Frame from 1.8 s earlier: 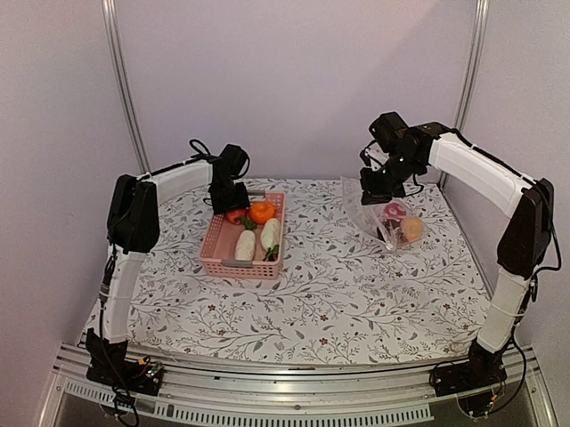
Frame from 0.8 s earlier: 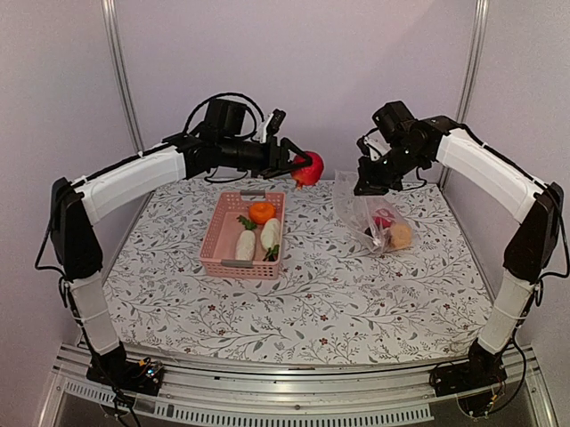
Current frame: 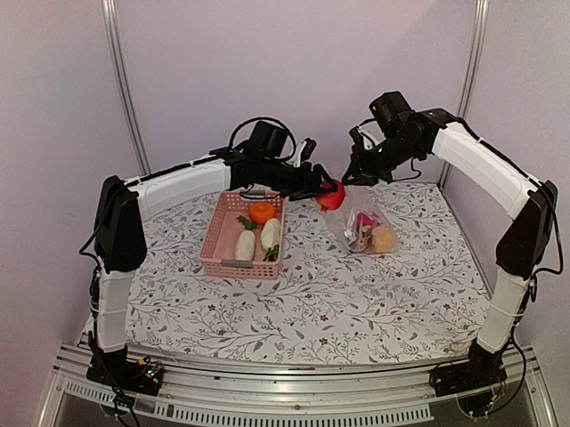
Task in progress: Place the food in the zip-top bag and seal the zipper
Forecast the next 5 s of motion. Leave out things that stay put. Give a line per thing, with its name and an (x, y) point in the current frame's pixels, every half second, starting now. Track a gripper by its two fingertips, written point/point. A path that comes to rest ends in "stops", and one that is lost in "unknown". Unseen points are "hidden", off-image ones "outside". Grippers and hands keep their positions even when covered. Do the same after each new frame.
clear zip-top bag: (358, 215) (353, 214) (387, 191) (395, 224) (392, 222) (392, 222) (391, 222) (391, 223) (386, 226) (357, 225) (354, 224)
red pomegranate: (330, 195) (351, 236) (378, 211) (392, 240) (392, 238) (391, 240) (391, 240) (392, 241) (386, 243) (360, 248) (355, 248)
orange: (261, 213) (261, 213) (261, 213) (261, 213) (261, 213) (261, 213) (261, 212) (259, 208) (258, 180) (294, 186) (309, 196)
yellow peach: (382, 239) (381, 241) (393, 236) (426, 237) (423, 236) (422, 238) (422, 238) (421, 238) (417, 240) (392, 247) (388, 246)
red apple: (366, 222) (362, 224) (375, 206) (397, 214) (395, 214) (394, 215) (392, 215) (391, 216) (386, 218) (364, 223) (360, 223)
dark purple fruit: (358, 238) (358, 238) (374, 221) (404, 236) (402, 236) (400, 237) (400, 237) (400, 238) (395, 239) (370, 245) (366, 245)
robot's left gripper: (320, 194)/(336, 189) (305, 165)/(330, 158) (239, 152)/(269, 151) (228, 180)/(259, 175) (232, 193)/(260, 189) (240, 212)/(269, 208) (245, 217)/(273, 214) (247, 212)/(270, 210) (241, 179)/(265, 175) (288, 194)/(307, 195) (303, 201)/(321, 202)
robot's right gripper: (343, 183)/(343, 183) (348, 180)/(348, 180) (413, 148)/(413, 148) (376, 201)/(376, 201) (370, 196)/(370, 196) (369, 199)/(369, 199) (370, 200)/(370, 200) (372, 203)/(372, 203) (366, 206)/(366, 206) (332, 193)/(332, 194) (331, 192)/(331, 192)

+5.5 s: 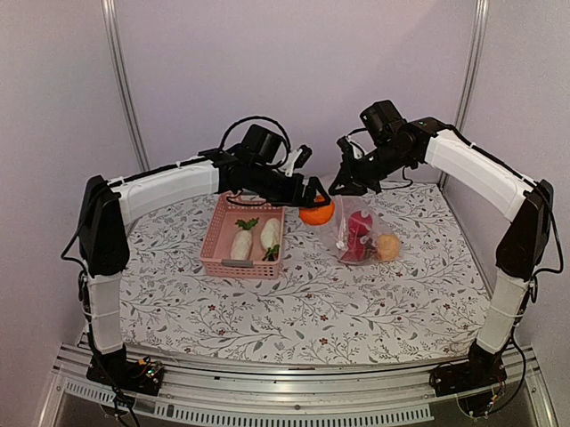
clear zip-top bag: (354, 224) (348, 222) (351, 220) (348, 211) (329, 195) (336, 206) (362, 200) (402, 195) (398, 212) stops
red pomegranate: (354, 249) (353, 248) (349, 248) (345, 240) (331, 230) (340, 239) (371, 228) (417, 217) (410, 234) (406, 237) (405, 238)
orange: (316, 210) (331, 228) (330, 229) (334, 217) (328, 206) (340, 222) (371, 210) (415, 196) (409, 209) stops
yellow peach: (387, 246) (385, 246) (381, 246) (371, 246) (332, 239) (351, 247) (382, 234) (428, 217) (424, 235) (422, 238) (421, 238)
red apple: (360, 223) (356, 223) (353, 224) (350, 218) (314, 206) (329, 220) (356, 209) (402, 196) (401, 211) stops
dark purple fruit: (365, 245) (363, 245) (360, 245) (351, 238) (308, 221) (321, 234) (353, 224) (401, 212) (398, 223) stops
robot's left gripper: (304, 202)/(329, 203) (287, 161)/(315, 157) (288, 209)/(308, 207) (315, 185)/(315, 185) (321, 167)/(321, 167) (322, 174)/(322, 174) (307, 160)/(328, 155) (245, 170)/(273, 170) (219, 197)/(246, 194) (223, 234)/(247, 233) (231, 241)/(252, 241)
robot's right gripper: (331, 193)/(331, 193) (333, 187)/(334, 187) (335, 184)/(335, 184) (354, 184)/(354, 184) (363, 162)/(364, 162) (356, 174)/(363, 175) (384, 157)/(384, 157) (392, 180)/(392, 180) (377, 189)/(377, 189) stops

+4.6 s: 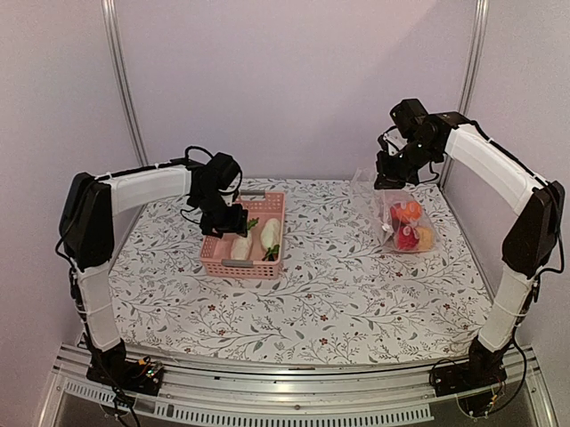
clear zip-top bag: (395, 214) (394, 214) (389, 214) (368, 213) (349, 214) (344, 217) (342, 217) (340, 217) (341, 216) (335, 204) (343, 195)
red pomegranate: (406, 238) (404, 238) (400, 239) (380, 243) (362, 246) (356, 246) (355, 247) (354, 247) (353, 248) (336, 239) (341, 232)
orange: (408, 212) (406, 212) (402, 215) (384, 221) (367, 226) (359, 228) (357, 229) (355, 229) (354, 229) (339, 221) (349, 218)
white radish with short leaves: (242, 243) (241, 244) (244, 236) (269, 175) (305, 134) (339, 152) (333, 189) (326, 226) (325, 230) (318, 217) (329, 205)
yellow peach: (422, 238) (420, 238) (415, 240) (395, 246) (377, 251) (370, 253) (369, 253) (368, 253) (367, 253) (341, 245) (342, 242)
red apple: (400, 213) (398, 213) (394, 216) (369, 222) (346, 227) (340, 229) (339, 229) (339, 229) (338, 230) (318, 214) (325, 208)
dark purple fruit: (397, 225) (395, 225) (391, 228) (365, 235) (343, 240) (336, 241) (335, 242) (335, 243) (335, 243) (316, 228) (324, 223)
robot's left gripper: (224, 237)/(247, 236) (232, 242)/(252, 242) (238, 242)/(251, 242) (254, 173)/(266, 169) (300, 127)/(308, 123) (333, 155)/(341, 152) (322, 166)/(340, 162) (293, 156)/(317, 152) (297, 198)/(312, 197) (331, 151)/(331, 151) (334, 169)/(334, 169)
robot's right gripper: (376, 188)/(376, 188) (375, 187)/(375, 187) (374, 186)/(374, 186) (357, 183)/(357, 183) (347, 177)/(347, 177) (344, 175)/(344, 175) (343, 174)/(343, 174) (342, 174)/(342, 174) (339, 177)/(339, 177) (354, 173)/(354, 173) (377, 164)/(377, 164)

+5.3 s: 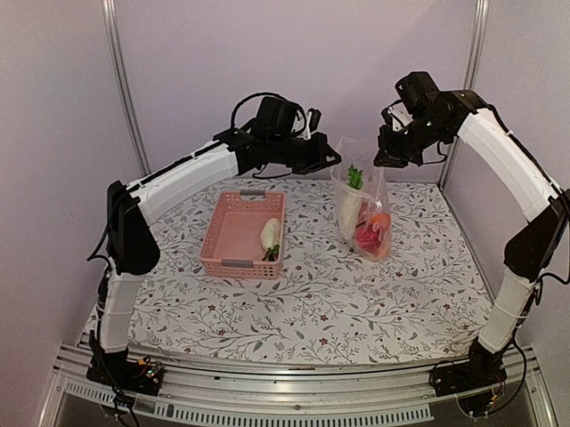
clear zip-top bag: (361, 199) (354, 209) stops
orange: (379, 223) (358, 222) stops
white radish with short leaves: (350, 209) (341, 225) stops
white radish with long leaves: (271, 238) (271, 238) (271, 238) (271, 238) (271, 238) (271, 238) (270, 234) (266, 209) (299, 156) (325, 136) (330, 153)
red apple: (359, 221) (349, 226) stops
robot's left gripper: (339, 160)/(339, 159) (312, 168)/(329, 163) (231, 163)/(252, 156) (240, 222)/(260, 216) (252, 239)/(271, 233) (260, 243)/(277, 237) (264, 245)/(276, 242) (255, 215)/(268, 212) (289, 158)/(298, 155) (324, 137)/(333, 135) (328, 160)/(339, 158)
robot's right gripper: (375, 164)/(376, 164) (364, 172)/(364, 172) (360, 170)/(360, 170) (358, 172)/(358, 172) stops

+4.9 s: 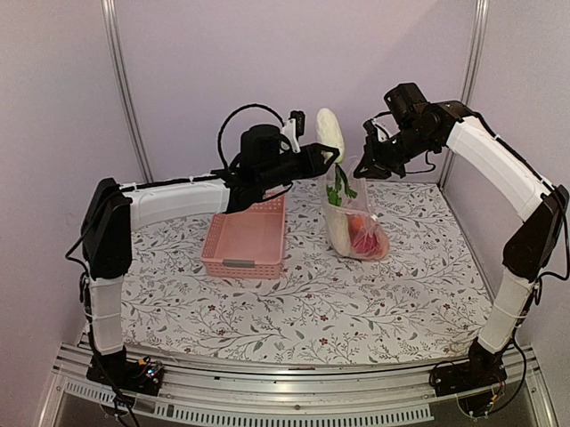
clear zip-top bag: (351, 212) (353, 215) (357, 206) (370, 203) (382, 211) (373, 214) (361, 215) (352, 211) (320, 199) (274, 181) (248, 171)
red pomegranate: (365, 242) (367, 242) (367, 240) (379, 238) (389, 248) (383, 248) (374, 246) (362, 244) (331, 229) (288, 206) (265, 196)
orange: (356, 224) (358, 223) (363, 223) (375, 222) (386, 230) (385, 231) (381, 229) (367, 228) (329, 218) (277, 202) (259, 193)
white radish with short leaves: (338, 226) (340, 226) (342, 222) (355, 219) (366, 228) (358, 229) (347, 228) (338, 221) (315, 203) (282, 178) (252, 170)
white radish with long leaves: (332, 147) (315, 190) (300, 195) (305, 192) stops
yellow peach: (377, 246) (377, 247) (375, 250) (387, 248) (397, 257) (395, 256) (391, 252) (374, 254) (331, 245) (271, 229) (256, 220)
red apple: (347, 226) (349, 226) (350, 225) (362, 223) (373, 232) (369, 232) (362, 230) (349, 229) (304, 214) (237, 190) (218, 191)
dark purple fruit: (348, 239) (349, 239) (349, 239) (361, 237) (372, 246) (368, 246) (362, 244) (349, 243) (310, 226) (254, 199) (231, 198)
robot's left gripper: (326, 155)/(337, 152) (329, 154)/(350, 150) (280, 137)/(305, 132) (281, 178)/(301, 172) (307, 205)/(324, 198) (306, 166)/(325, 158) (319, 179)/(338, 172) (319, 190)/(319, 190) (325, 149)/(325, 149) (299, 103)/(299, 103) (237, 108)/(237, 108)
robot's right gripper: (356, 176)/(356, 176) (363, 171)/(363, 171) (369, 168)/(369, 168) (384, 164)/(384, 164) (398, 172)/(398, 172) (399, 176)/(399, 176) (359, 174)/(359, 174) (351, 170)/(352, 170) (367, 154)/(378, 159) (335, 155)/(352, 162) (296, 147)/(309, 155)

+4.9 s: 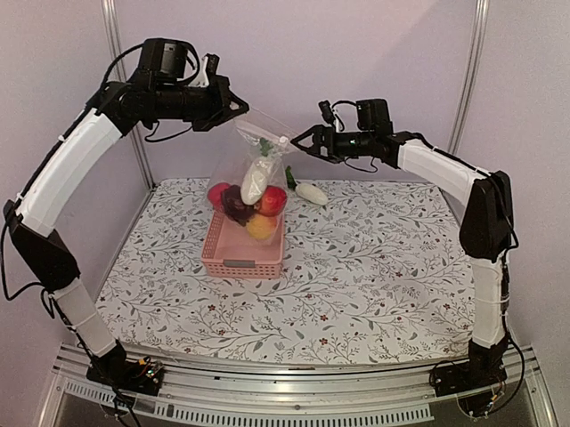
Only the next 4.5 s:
clear zip-top bag: (254, 177) (227, 146) (201, 115) (141, 136) (167, 129) (173, 129) (166, 139) (168, 151) (238, 160) (297, 180)
red pomegranate: (271, 201) (243, 175) (215, 150) (144, 181) (179, 168) (184, 169) (172, 181) (165, 195) (236, 194) (292, 201)
orange: (265, 198) (238, 173) (211, 147) (139, 176) (187, 160) (196, 160) (184, 174) (178, 192) (248, 193) (302, 209)
white radish with short leaves: (257, 175) (229, 148) (201, 121) (139, 145) (172, 137) (177, 139) (167, 149) (166, 161) (239, 167) (298, 180)
white radish with long leaves: (306, 191) (306, 191) (306, 191) (306, 191) (306, 191) (305, 191) (304, 195) (312, 201) (351, 150) (384, 116)
yellow peach: (261, 225) (236, 199) (211, 172) (130, 210) (176, 191) (184, 190) (170, 203) (158, 220) (229, 215) (283, 218)
red apple: (222, 197) (202, 168) (182, 139) (119, 173) (169, 169) (180, 174) (169, 186) (161, 200) (231, 198) (286, 204)
dark purple fruit: (237, 204) (210, 177) (183, 150) (107, 174) (158, 164) (170, 166) (159, 177) (147, 186) (223, 186) (288, 195)
robot's left gripper: (245, 105)/(245, 105) (208, 68)/(208, 68) (176, 58)/(176, 58) (136, 56)/(136, 56) (140, 71)/(140, 71) (137, 71)/(137, 71) (137, 77)/(137, 77) (149, 79)/(149, 79) (228, 101)/(228, 101) (309, 121)/(309, 121)
robot's right gripper: (298, 146)/(314, 154) (299, 136)/(310, 148) (325, 144)/(344, 153) (315, 178)/(336, 186) (315, 184)/(333, 194) (311, 189)/(322, 199) (309, 196)/(316, 202) (318, 208)/(327, 214) (353, 154)/(363, 161) (402, 106)/(412, 115)

